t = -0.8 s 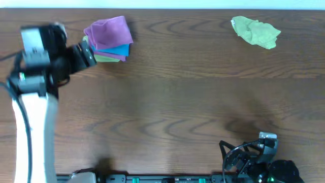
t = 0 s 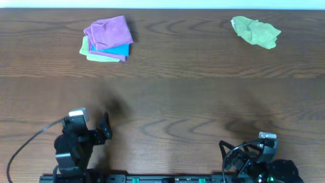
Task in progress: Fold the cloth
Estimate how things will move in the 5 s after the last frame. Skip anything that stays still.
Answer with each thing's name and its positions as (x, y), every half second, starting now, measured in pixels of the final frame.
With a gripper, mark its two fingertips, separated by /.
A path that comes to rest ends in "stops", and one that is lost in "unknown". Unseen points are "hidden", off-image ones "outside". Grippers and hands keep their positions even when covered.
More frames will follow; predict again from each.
robot's left gripper: (84, 116)/(107, 114) (87, 128)/(111, 129) stops
robot's right gripper: (221, 142)/(242, 143) (221, 142)/(242, 143) (221, 142)/(242, 143) (221, 142)/(242, 143) (225, 135)/(245, 139) (229, 121)/(255, 124) (229, 124)/(256, 125) (228, 126)/(254, 127) stops

